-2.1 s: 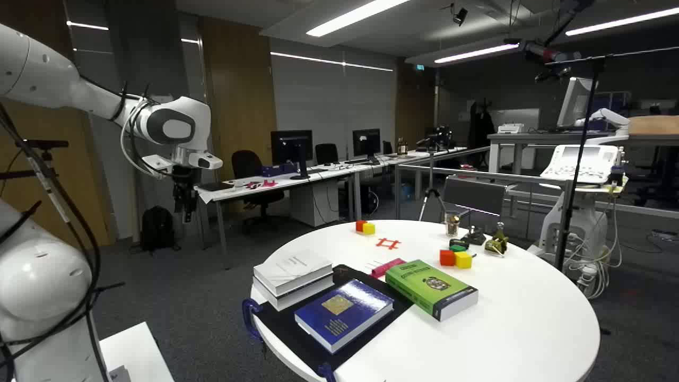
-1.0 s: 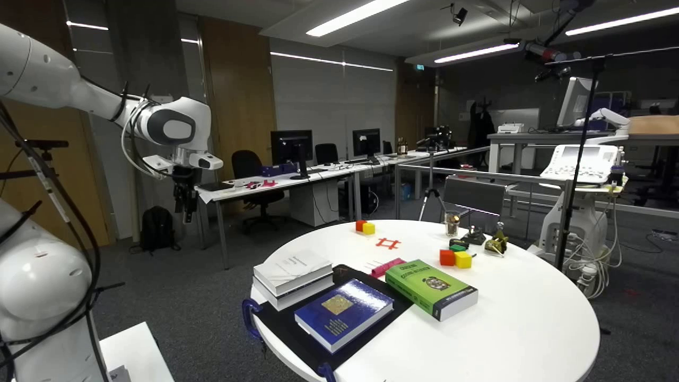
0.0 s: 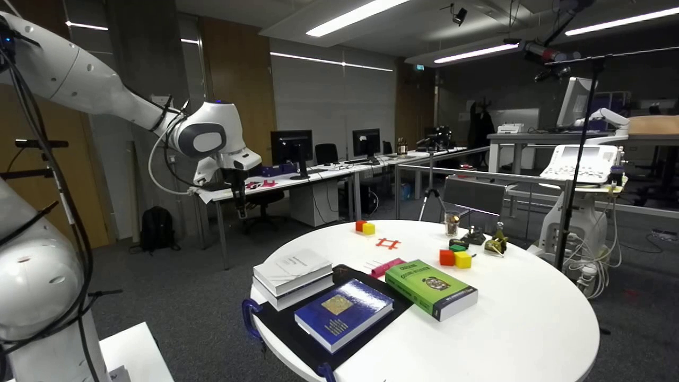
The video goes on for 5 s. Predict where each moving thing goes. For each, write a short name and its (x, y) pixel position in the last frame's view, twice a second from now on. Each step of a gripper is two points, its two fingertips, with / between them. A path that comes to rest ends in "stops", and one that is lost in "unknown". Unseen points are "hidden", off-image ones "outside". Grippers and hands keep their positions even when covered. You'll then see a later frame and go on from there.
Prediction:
gripper: (246, 217)/(245, 203) (277, 217)/(282, 202) (291, 226)/(303, 210) (292, 237)/(307, 221) (296, 248)/(314, 233) (301, 254)/(318, 238) (298, 254)/(316, 237) (296, 261)/(314, 246) (305, 279)/(324, 264) (313, 290)/(333, 276) (318, 291)/(337, 277)

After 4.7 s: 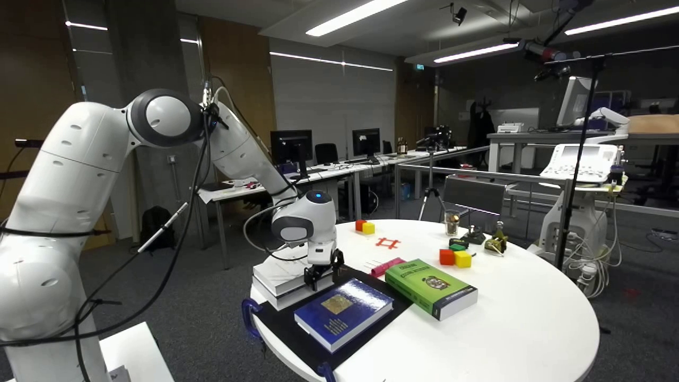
blue hardcover book: (344, 313) (344, 313) (344, 313) (344, 313) (344, 313) (344, 313) (344, 313) (344, 313) (345, 314) (352, 318) (358, 323)
gripper: (316, 290)/(336, 277) (317, 290)/(336, 277) (313, 286)/(333, 274) (314, 291)/(334, 279) (315, 296)/(334, 284) (315, 299)/(334, 287) (317, 300)/(335, 288) (321, 299)/(339, 286) (323, 299)/(341, 286) (330, 301)/(349, 288) (335, 303)/(355, 289)

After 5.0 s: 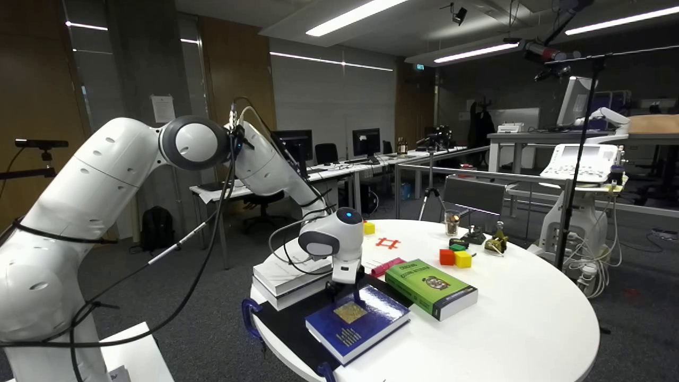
blue hardcover book: (358, 323) (362, 326) (365, 328) (370, 331) (376, 335) stops
gripper: (335, 303)/(355, 289) (339, 305)/(359, 291) (342, 307)/(362, 293) (345, 310)/(365, 295) (351, 313)/(371, 298) (361, 310)/(382, 295) (368, 310)/(389, 294) (356, 309)/(377, 294) (343, 308)/(364, 295) (339, 316)/(359, 303) (342, 319)/(363, 306)

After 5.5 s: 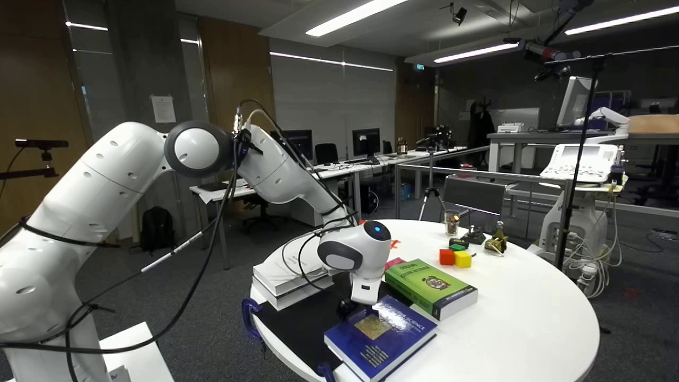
blue hardcover book: (380, 337) (385, 340) (392, 343) (396, 346) stops
gripper: (345, 322)/(366, 308) (348, 325)/(369, 310) (356, 328)/(376, 312) (364, 327)/(385, 310) (367, 327)/(388, 310) (364, 330)/(384, 313) stops

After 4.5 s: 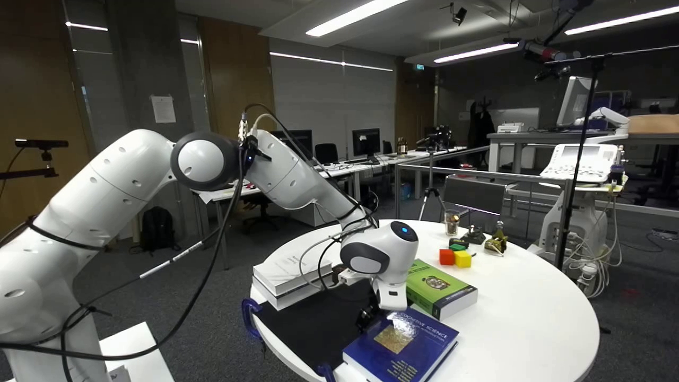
blue hardcover book: (400, 348) (401, 348) (403, 349) (408, 352) (412, 355) (416, 357) (417, 358) (417, 358) (418, 358) (424, 360) (429, 362)
gripper: (363, 334)/(380, 317) (365, 334)/(382, 317) (370, 330)/(388, 313) (375, 331)/(394, 314) (379, 333)/(399, 316) (384, 334)/(405, 317) (382, 335)/(404, 319) (373, 337)/(394, 321) (375, 341)/(396, 326) (380, 342)/(403, 328) (388, 343)/(412, 330)

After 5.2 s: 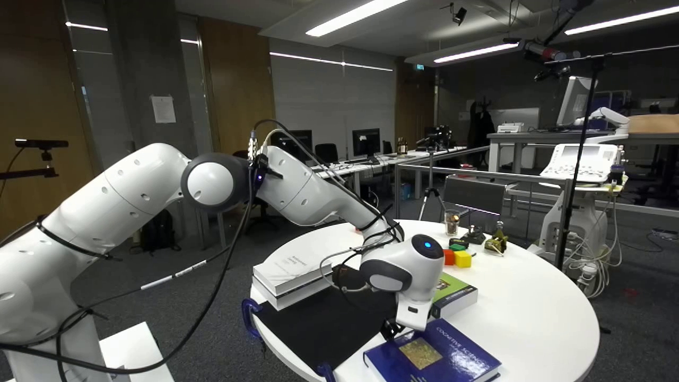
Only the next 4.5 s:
blue hardcover book: (431, 363) (437, 367) (441, 370) (441, 370) (441, 370) (441, 372) (442, 375) (442, 377) stops
gripper: (391, 343)/(415, 330) (399, 345)/(426, 333) (405, 345)/(434, 335) (407, 343)/(437, 335) (408, 343)/(438, 335) (410, 345)/(440, 337) (411, 348)/(442, 340) (410, 351)/(442, 343) stops

